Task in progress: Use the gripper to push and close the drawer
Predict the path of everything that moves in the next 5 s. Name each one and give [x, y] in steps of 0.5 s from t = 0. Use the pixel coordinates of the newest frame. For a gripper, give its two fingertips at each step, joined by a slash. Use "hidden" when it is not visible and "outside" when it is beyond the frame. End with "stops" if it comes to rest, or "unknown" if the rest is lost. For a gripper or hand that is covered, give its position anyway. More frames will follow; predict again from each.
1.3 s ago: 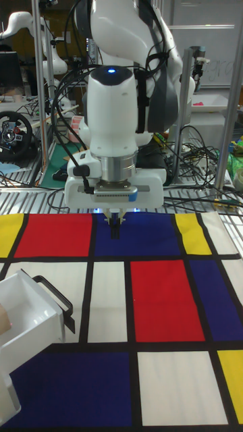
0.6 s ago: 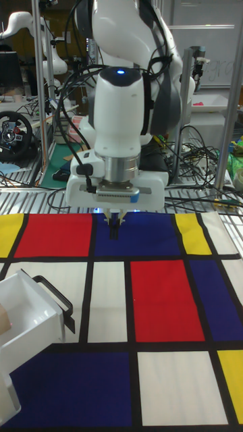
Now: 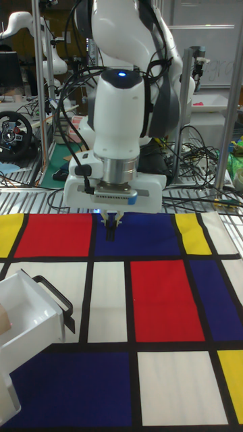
robot gripper: [107, 240]/[113, 241] [103, 243]/[108, 243] [98, 245]/[103, 246] [93, 247]/[98, 248] [93, 247]/[98, 248] [92, 250]/[97, 251] [88, 258]/[93, 258] [85, 265]/[90, 266] [78, 272]/[84, 273] [67, 277]/[72, 278] [61, 283]/[67, 285]

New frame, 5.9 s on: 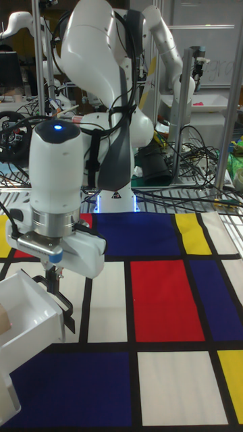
white drawer with black handle: [29, 320] [27, 322] [24, 326] [21, 329] [19, 332] [17, 334] [15, 337] [14, 339] stops
robot gripper: [49, 292]/[55, 294] [45, 295]/[51, 297] [39, 298]/[45, 301] [34, 302]/[40, 304] [29, 305]/[35, 307] [25, 308]/[31, 311] [22, 310]/[28, 313] [21, 311]/[27, 313] [19, 311]/[26, 313] [18, 308]/[24, 310] [17, 304]/[23, 306]

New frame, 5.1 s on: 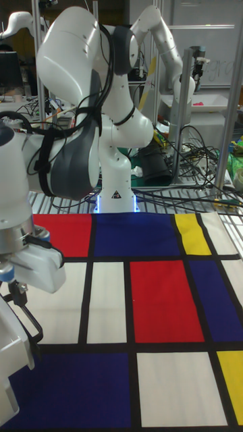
white drawer with black handle: [13, 340] [13, 340] [13, 340] [13, 340] [13, 340] [13, 340] [13, 340] [13, 340] [11, 345] [9, 348] [8, 352]
robot gripper: [16, 304]/[22, 306] [16, 303]/[22, 305] [12, 306]/[19, 307] [8, 309]/[15, 311] [9, 304]/[15, 306] [13, 298]/[19, 299] [13, 297]/[19, 299] [11, 300]/[17, 302] [4, 306]/[9, 308] [0, 311]/[4, 313] [0, 314]/[2, 316]

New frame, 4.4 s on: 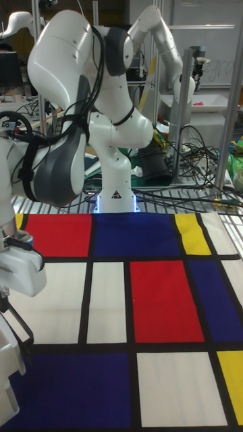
white drawer with black handle: [10, 348] [8, 351] [6, 355] [6, 356] stops
robot gripper: [0, 310]/[5, 312] [0, 313]/[3, 315] [0, 316]/[1, 319] [0, 320]/[1, 323] [0, 326]/[3, 329] [0, 333]/[2, 336] [2, 324]/[5, 327] [4, 315]/[8, 318] [6, 305]/[12, 308] [11, 289]/[17, 291] [21, 262]/[27, 264]

